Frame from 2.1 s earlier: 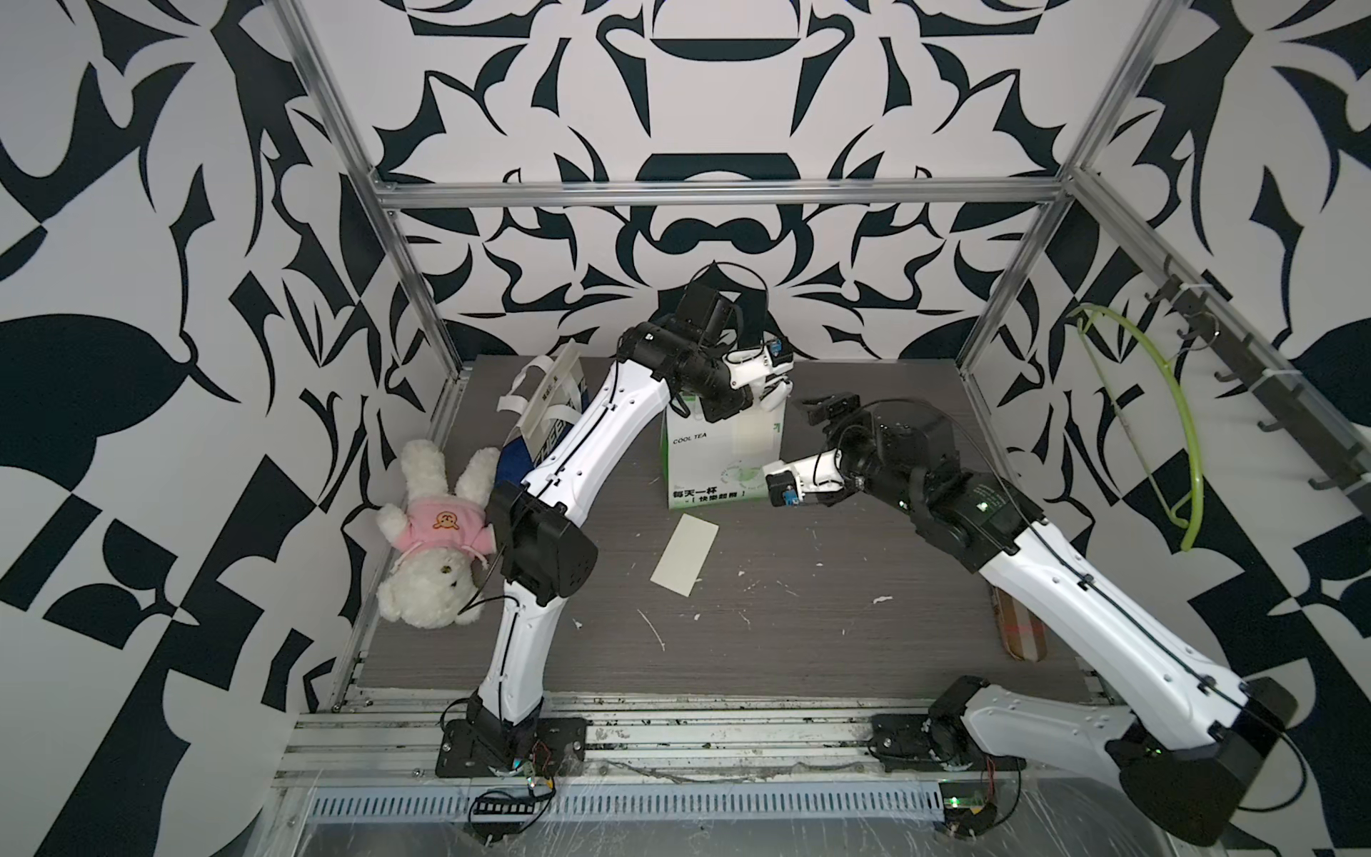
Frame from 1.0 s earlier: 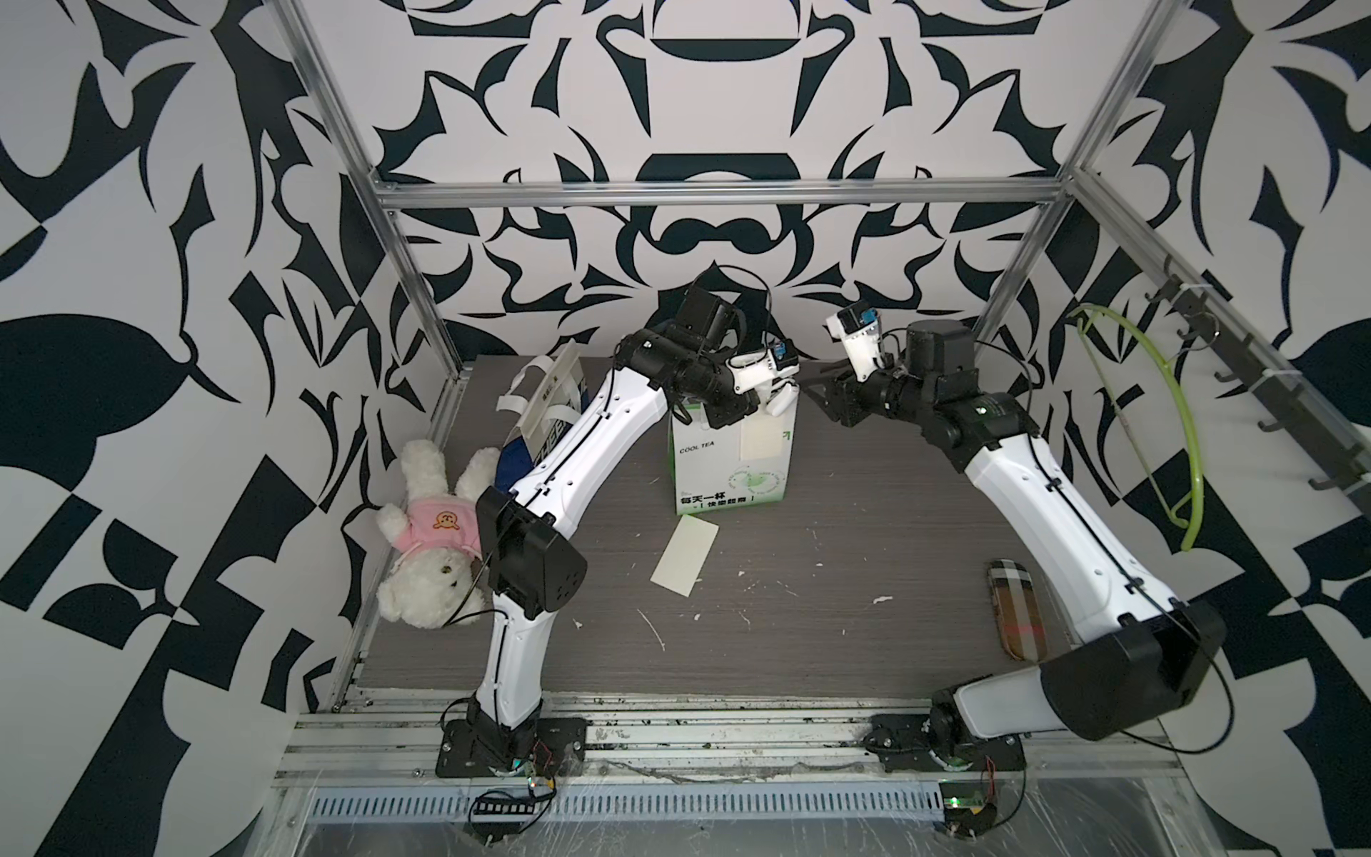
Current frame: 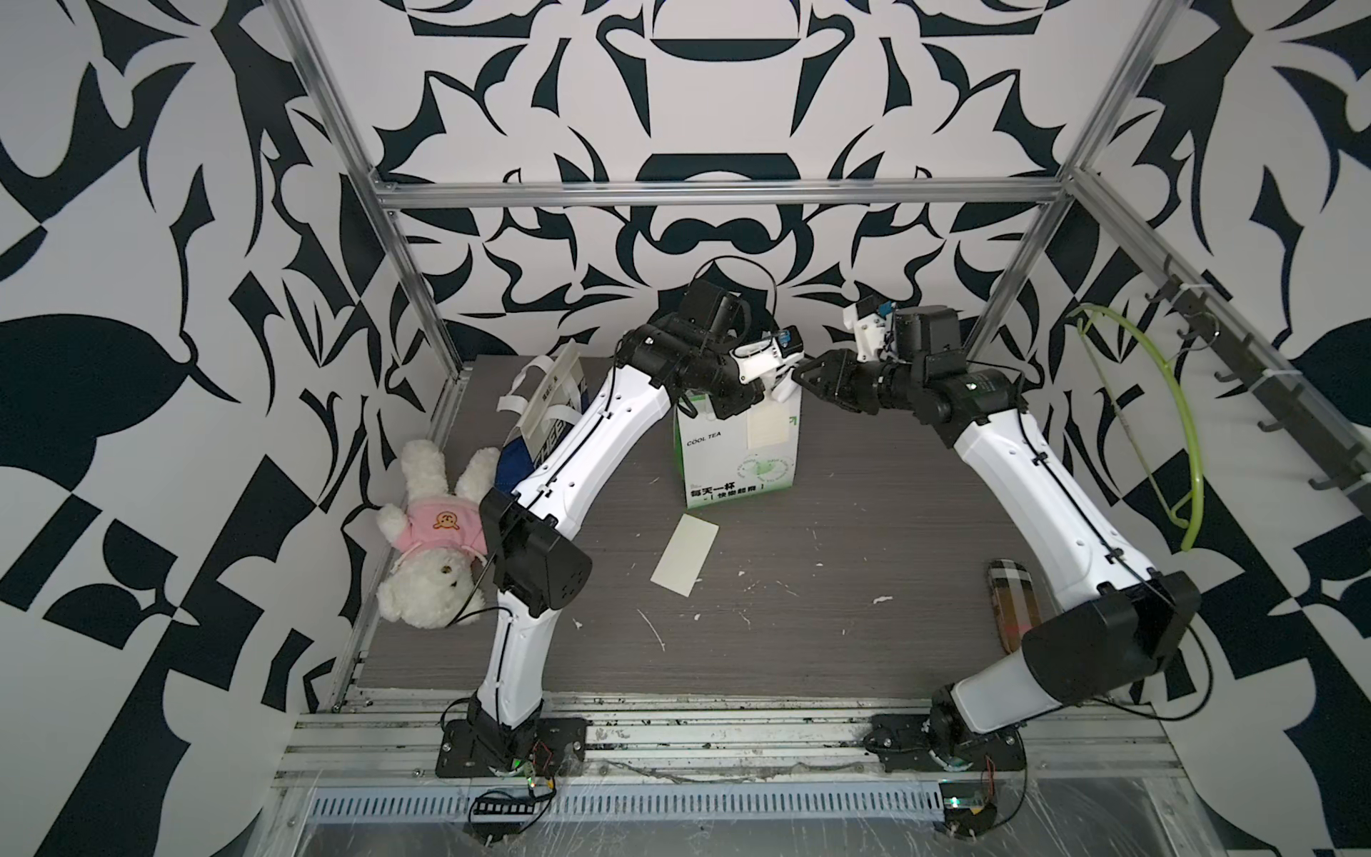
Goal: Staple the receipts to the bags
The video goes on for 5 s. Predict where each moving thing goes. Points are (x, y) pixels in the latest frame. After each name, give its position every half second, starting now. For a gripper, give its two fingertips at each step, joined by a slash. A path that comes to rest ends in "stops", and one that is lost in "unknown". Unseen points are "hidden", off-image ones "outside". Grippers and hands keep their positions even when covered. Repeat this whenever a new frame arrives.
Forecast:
small white stapler: (786, 386) (786, 386) (785, 388) (787, 388) (775, 386) (782, 414) (788, 409) stops
robot's right gripper: (793, 372)/(807, 379) (790, 370)/(801, 376) (788, 376)/(794, 379) (779, 380)/(790, 383) (807, 386)/(835, 388) (801, 421)/(821, 390) (788, 434)/(793, 387) (778, 429)/(781, 397) (778, 429)/(781, 392) (780, 423)/(782, 397) (781, 416)/(783, 404)

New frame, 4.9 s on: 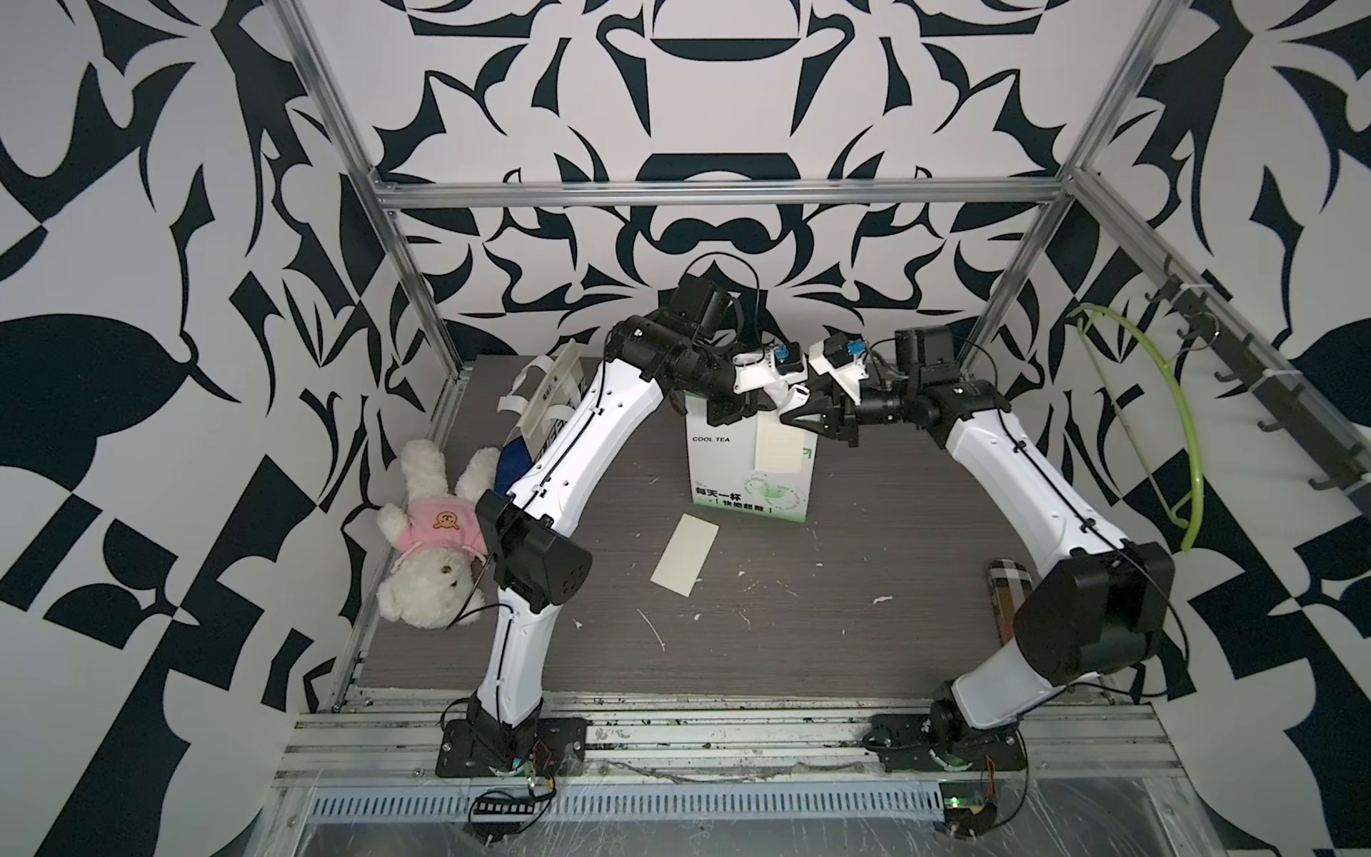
white and green bag: (752, 452) (748, 444) (745, 433) (750, 429) (757, 431) (757, 432) (750, 429) (727, 403) (715, 390) stops
cream paper receipt: (780, 441) (776, 433) (773, 419) (778, 408) (785, 410) (785, 411) (780, 407) (756, 380) (742, 369) stops
small white stapler: (795, 403) (792, 399) (788, 386) (792, 374) (800, 373) (807, 367) (830, 347) (879, 378) (891, 394) (885, 396) (881, 400)
robot's left gripper: (773, 405)/(773, 407) (775, 403)/(775, 404) (762, 387)/(762, 388) (769, 373)/(770, 374) (775, 376)/(775, 377) (776, 378)/(777, 379) (772, 378)/(773, 379) (750, 350)/(751, 351) (715, 312)/(739, 349) (699, 292)/(730, 336) (689, 321)/(719, 365)
robot's right gripper: (781, 415)/(782, 404) (784, 416)/(787, 401) (809, 390)/(827, 373) (787, 386)/(807, 385) (792, 367)/(810, 368) (796, 366)/(805, 366) (834, 343)/(844, 344) (897, 363)/(908, 365) (892, 392)/(902, 395) (885, 394)/(894, 397) (881, 397)/(890, 399)

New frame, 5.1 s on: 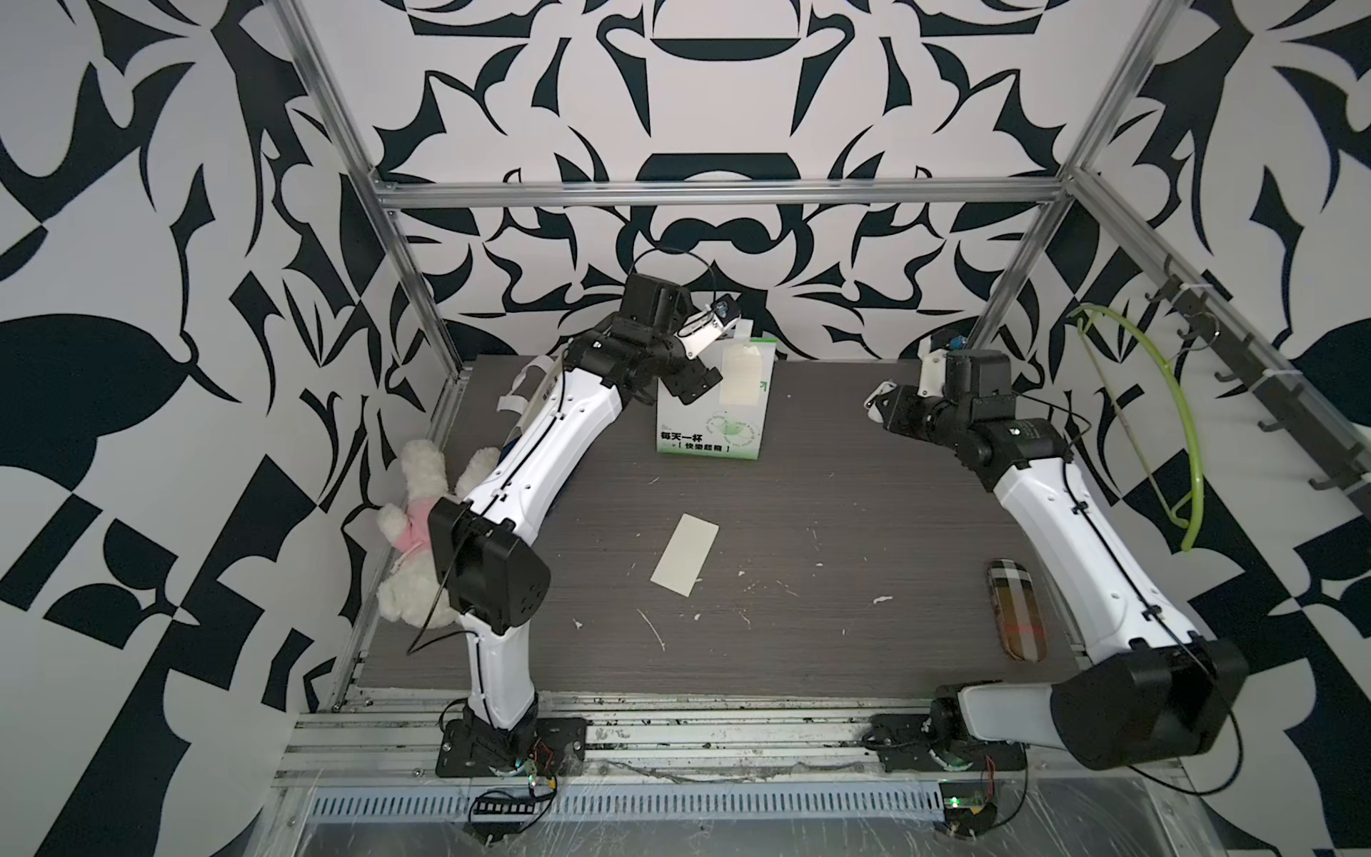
white and green bag: (716, 396) (714, 398) (712, 419) (704, 498) (703, 510) stops
blue and white bag: (542, 435) (542, 435) (542, 435) (542, 435) (551, 431) (572, 424) stops
cream paper receipt: (739, 379) (739, 385) (741, 425) hidden hidden hidden hidden hidden hidden hidden hidden
small white stapler: (880, 401) (848, 414) (837, 462) (841, 473) (853, 469) (848, 476) (848, 476) hidden hidden (848, 476) (848, 476)
robot's left gripper: (684, 328)/(714, 373) (541, 361)/(598, 381) (496, 404)/(547, 413) (523, 411)/(534, 414) (531, 409)/(533, 409) (547, 404)/(548, 404) (546, 405)/(548, 405) (550, 408)/(552, 408) stops
robot's right gripper: (881, 398)/(890, 400) (851, 408)/(859, 410) (837, 460)/(845, 462) (840, 475)/(848, 477) (854, 468)/(862, 470) (850, 465)/(872, 470) (795, 469)/(805, 473) (761, 484)/(768, 489) (751, 490)/(754, 492) (748, 436)/(752, 440) (722, 507)/(736, 503)

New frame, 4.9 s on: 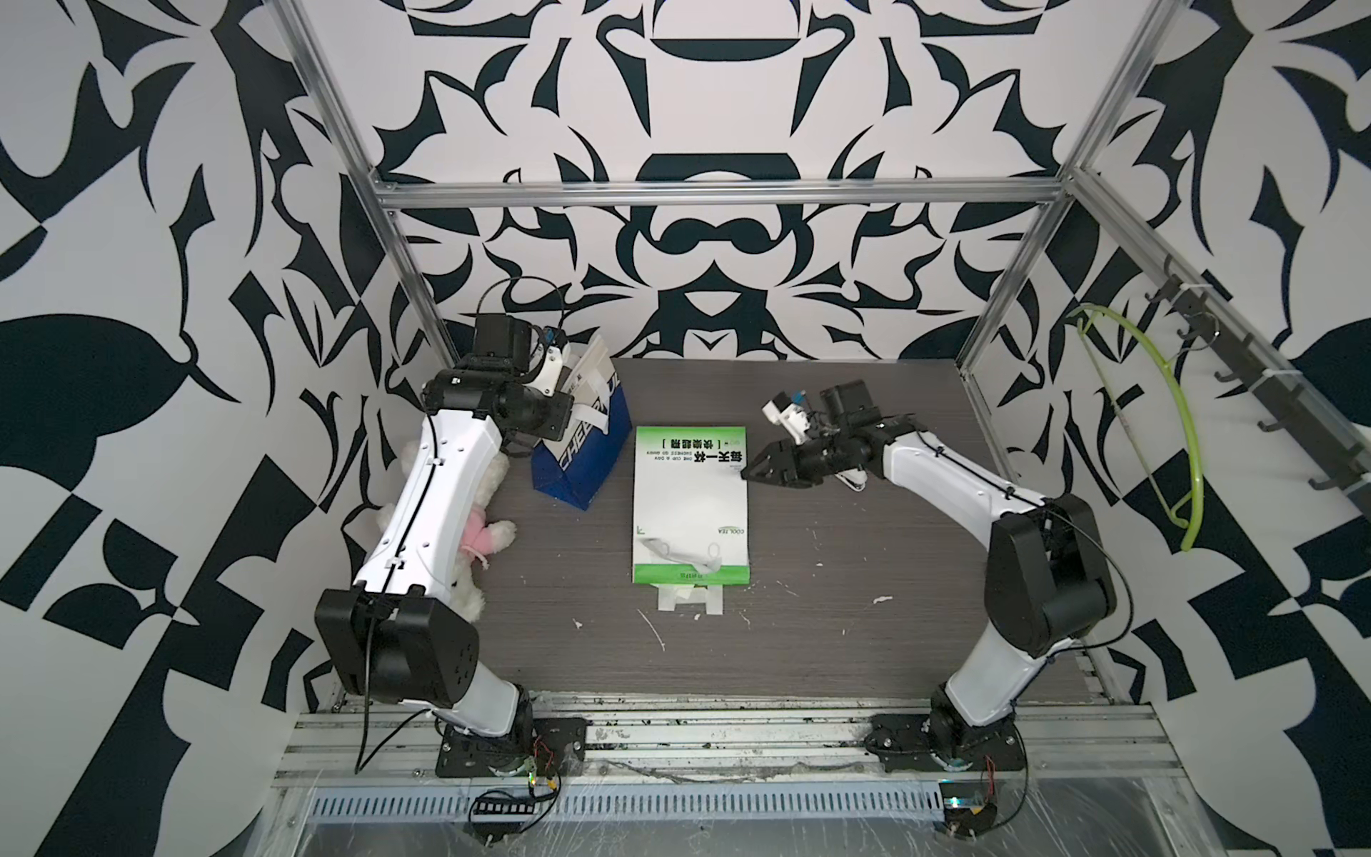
white and green bag: (692, 510) (692, 510) (692, 510) (765, 394) (784, 393) stops
blue and white bag: (580, 426) (580, 426) (580, 426) (580, 426) (584, 427) (599, 436) (636, 458) stops
robot's left gripper: (554, 414)/(556, 414) (555, 415)/(556, 416) (555, 416)/(556, 416) (556, 415)/(557, 416) (559, 416)/(561, 417) (570, 426)/(572, 427) (603, 446)/(604, 447) stops
robot's right gripper: (740, 474)/(753, 475) (685, 570)/(692, 547) (677, 542)/(677, 541) (824, 348)/(824, 348) (816, 385)/(828, 385) (791, 422)/(814, 417) (705, 524)/(725, 508) (693, 542)/(718, 528) (712, 512)/(723, 510) (709, 523)/(716, 523) (710, 527)/(716, 527)

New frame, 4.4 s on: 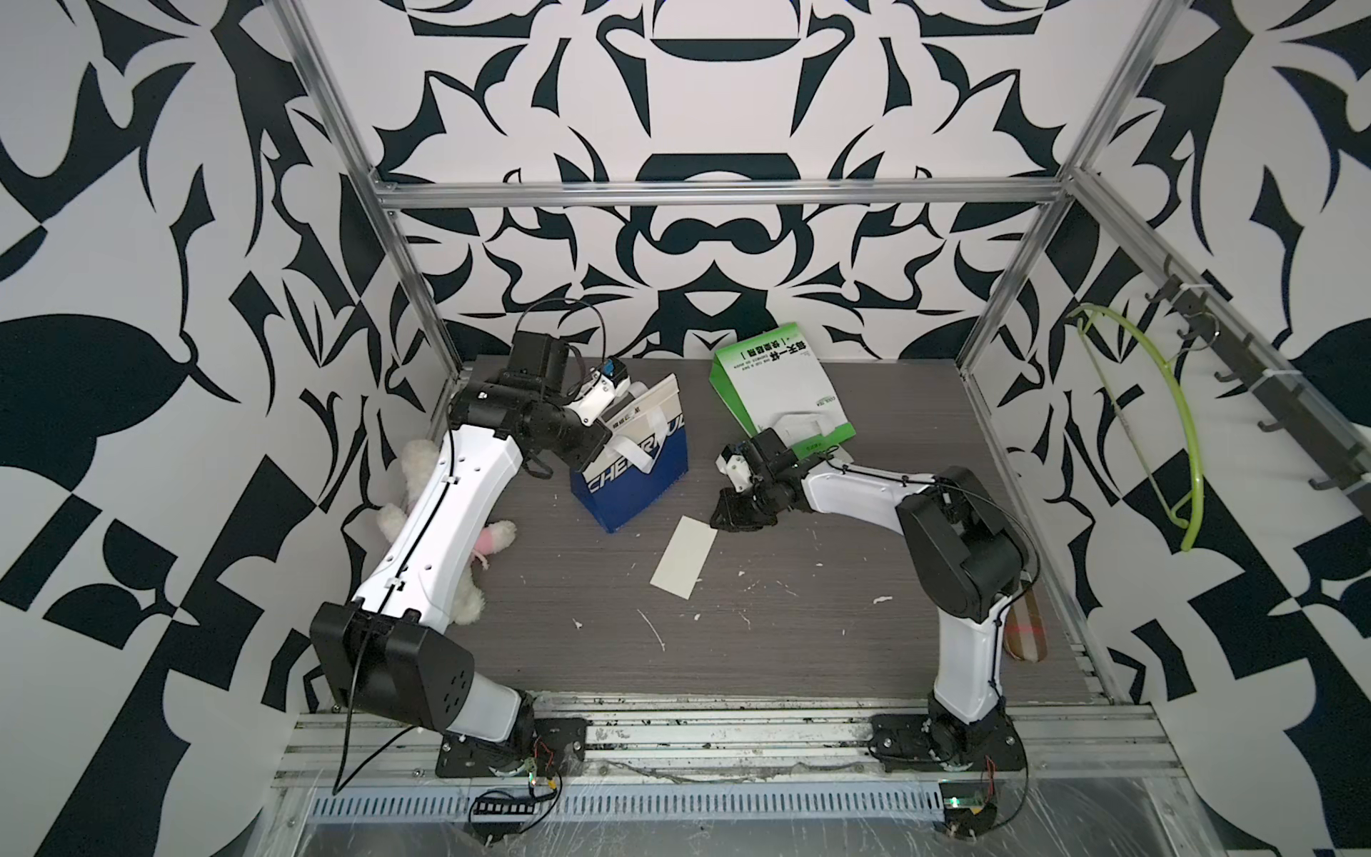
blue and white bag: (630, 454) (630, 454) (630, 454) (636, 452) (656, 445) (684, 444) stops
cream paper receipt: (685, 555) (685, 556) (684, 557) (695, 528) (725, 463) (733, 443) stops
robot's left gripper: (597, 439)/(599, 440) (598, 439)/(599, 440) (599, 439)/(600, 440) (602, 440)/(603, 441) (633, 429)/(634, 430) (670, 422)/(672, 423) (674, 425)/(692, 439) (681, 411)/(703, 430) (685, 407)/(704, 423) stops
robot's right gripper: (709, 521)/(717, 521) (709, 527)/(717, 527) (708, 527)/(712, 527) (714, 520)/(714, 520) (750, 431)/(750, 431) (738, 409)/(738, 409) (718, 399)/(718, 399) (711, 405)/(711, 405) (702, 399)/(702, 399) stops

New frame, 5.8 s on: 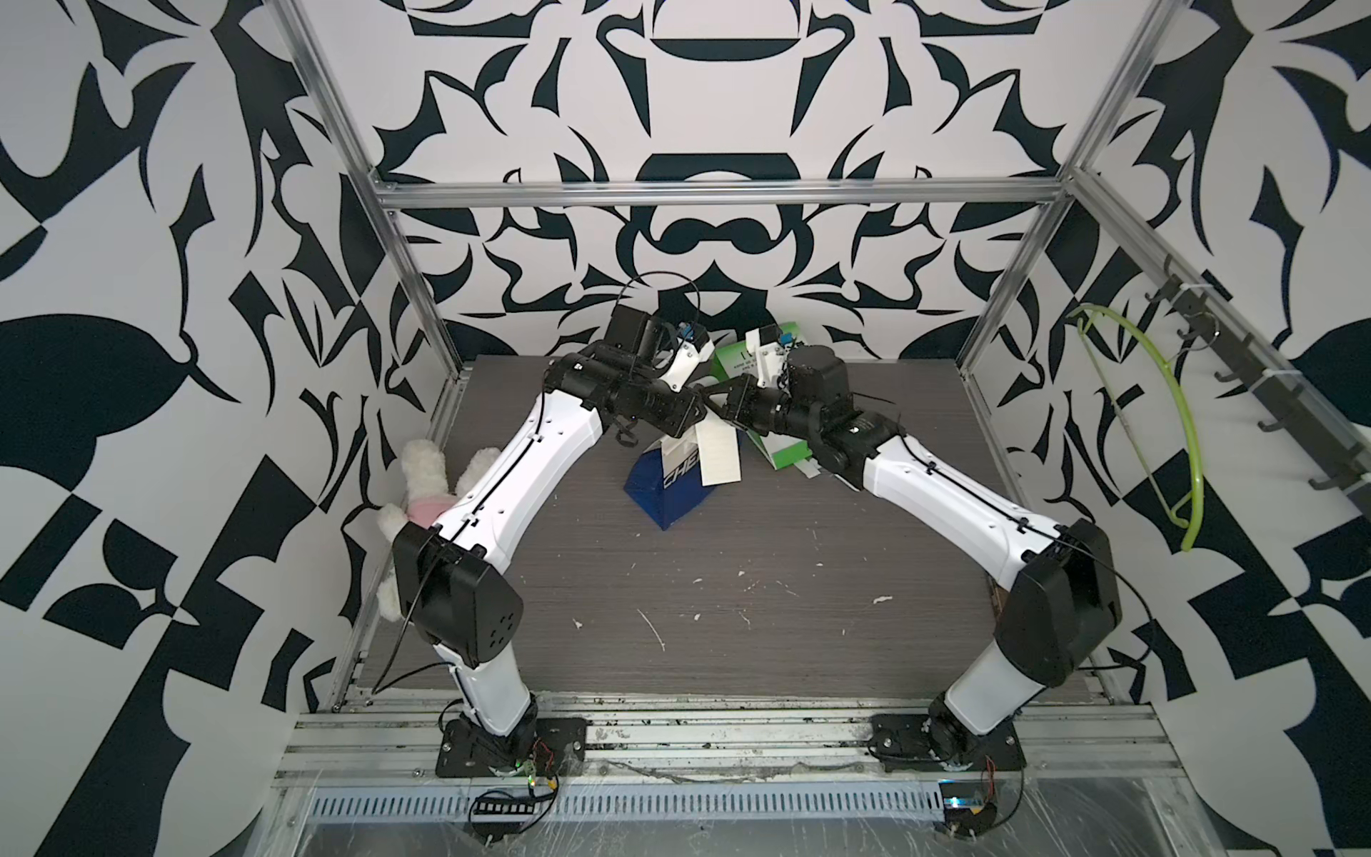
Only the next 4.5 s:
cream paper receipt: (718, 441) (715, 436) (700, 435) (682, 445) (679, 454) (679, 455) (679, 458) stops
small white stapler: (848, 476) (848, 476) (848, 476) (848, 476) (848, 476) (846, 476) (830, 488) (812, 508) stops
robot's left gripper: (693, 408)/(705, 415) (695, 411)/(697, 412) (686, 408)/(688, 409) (668, 422)/(669, 424) (669, 426)/(670, 427) (669, 426)/(670, 427) (669, 431)/(670, 432) stops
robot's right gripper: (697, 393)/(697, 393) (698, 395)/(713, 401) (799, 394)/(816, 398) (862, 464)/(888, 466) (854, 478)/(878, 471) (847, 472)/(861, 467) (820, 511)/(830, 511) (811, 479)/(833, 484) (815, 495)/(824, 470) (829, 504)/(831, 475)

